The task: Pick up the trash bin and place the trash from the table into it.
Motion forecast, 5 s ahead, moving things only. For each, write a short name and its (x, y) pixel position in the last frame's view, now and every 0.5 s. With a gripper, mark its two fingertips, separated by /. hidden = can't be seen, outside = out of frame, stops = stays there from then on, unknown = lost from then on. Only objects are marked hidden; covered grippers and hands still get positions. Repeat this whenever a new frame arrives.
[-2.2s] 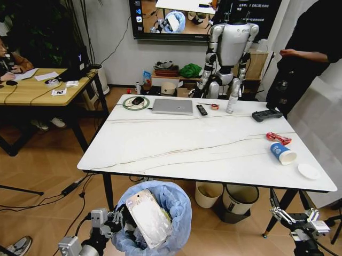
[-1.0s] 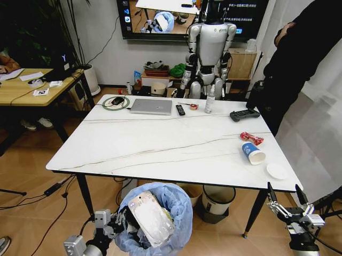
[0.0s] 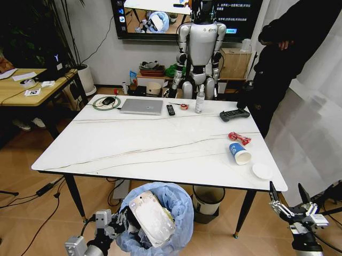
trash bin with blue liner: (155, 221) (154, 221) (153, 219) (152, 217) (152, 216) (151, 214) (151, 214) stops
robot's left gripper: (127, 205)/(127, 205) (125, 205)/(125, 205) (123, 203)/(123, 203) (122, 202)/(122, 202) (121, 201)/(121, 201) (119, 200)/(119, 200) (119, 200)/(119, 200) stops
robot's right gripper: (298, 186)/(273, 185) (300, 168)/(275, 167) (280, 156)/(260, 157) (270, 151)/(250, 154) (262, 151)/(244, 155) (258, 152)/(241, 156) (260, 153)/(242, 157) (263, 153)/(246, 157) (263, 151)/(246, 154) (259, 152)/(243, 154) (256, 152)/(240, 155)

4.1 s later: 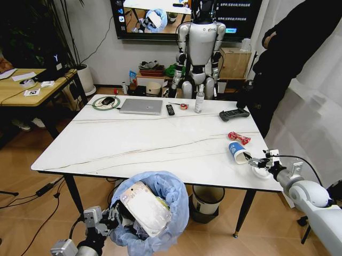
trash bin with blue liner: (150, 212) (149, 212) (149, 212) (149, 211) (149, 211) (149, 211) (151, 213) (153, 214) (155, 216) (157, 217) (159, 218)
blue and white paper cup: (240, 154) (240, 153) (240, 153) (240, 152) (240, 152) (239, 151) (238, 151) (224, 169) (210, 187) (196, 197) (186, 196)
robot's left gripper: (118, 199)/(118, 199) (117, 198)/(118, 198) (117, 198)/(117, 198) (117, 198)/(117, 198) (116, 198)/(116, 198) (116, 198)/(116, 198) (119, 198)/(119, 198) (124, 200)/(125, 200) (126, 201)/(126, 201) (127, 201)/(127, 201) (128, 202)/(128, 202)
robot's right gripper: (263, 151)/(246, 154) (258, 152)/(242, 154) (255, 152)/(240, 155) (250, 152)/(238, 154) (243, 150)/(240, 151) (242, 151)/(242, 151) (245, 146)/(245, 146) (245, 134)/(245, 134) (213, 172)/(213, 172) (198, 188)/(198, 188) (188, 188)/(188, 188)

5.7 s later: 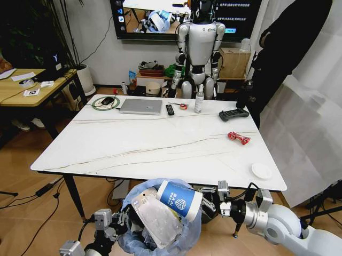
blue and white paper cup: (180, 200) (172, 203) (168, 203) (166, 206) (169, 211) (170, 205) (170, 203) (168, 207) (167, 209) stops
robot's right gripper: (181, 191)/(181, 191) (174, 194)/(174, 194) (170, 192)/(169, 194) (171, 188)/(168, 198) (179, 186)/(173, 207) (183, 180)/(170, 196) (191, 179)/(175, 192) (197, 185)/(180, 200) (198, 189)/(182, 205) (201, 187)/(183, 204) (212, 180)/(193, 195)

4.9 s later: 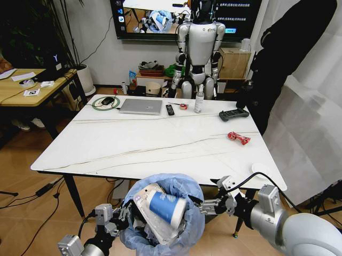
blue and white paper cup: (167, 209) (168, 214) (169, 215) (169, 216) (168, 215) stops
robot's right gripper: (210, 182)/(191, 196) (215, 172)/(196, 186) (211, 134)/(192, 145) (253, 111)/(233, 116) (248, 129)/(233, 133) (249, 135)/(234, 140) (249, 135)/(235, 141) (254, 137)/(240, 143) (254, 141)/(241, 146) (250, 139)/(237, 144) (248, 139)/(239, 142)

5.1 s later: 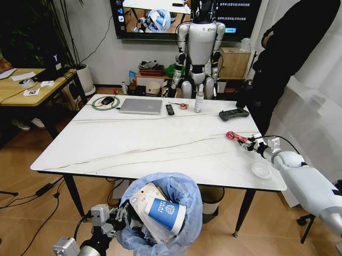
crushed red can: (237, 138) (235, 133) (222, 123) (194, 128) (170, 145) (158, 167) (155, 181) (156, 187) (158, 187) (162, 189) (162, 189)
robot's right gripper: (247, 139)/(239, 142) (243, 136)/(238, 138) (236, 123)/(231, 126) (205, 125)/(200, 129) (184, 143)/(180, 149) (170, 166)/(166, 173) (167, 180)/(164, 188) (170, 184)/(167, 192) (171, 183)/(168, 191) (175, 177)/(168, 198) (177, 171)/(168, 192)

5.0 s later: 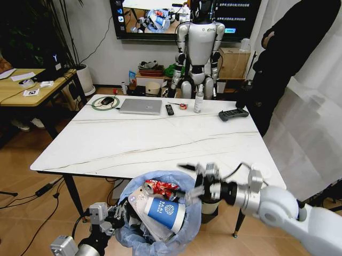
blue and white paper cup: (165, 213) (166, 217) (166, 220) (168, 220) (168, 217) (167, 214) (166, 213) stops
crushed red can: (162, 189) (163, 192) (164, 196) (165, 195) (165, 192) (164, 190) (163, 190) stops
robot's right gripper: (177, 171)/(168, 192) (219, 130)/(204, 140) (259, 131)/(240, 135) (262, 146)/(243, 150) (258, 154)/(240, 158) (256, 161)/(239, 162) (257, 166)/(239, 166) (260, 170)/(241, 169) (261, 169)/(244, 167) (263, 170)/(246, 167) (260, 171)/(248, 169)

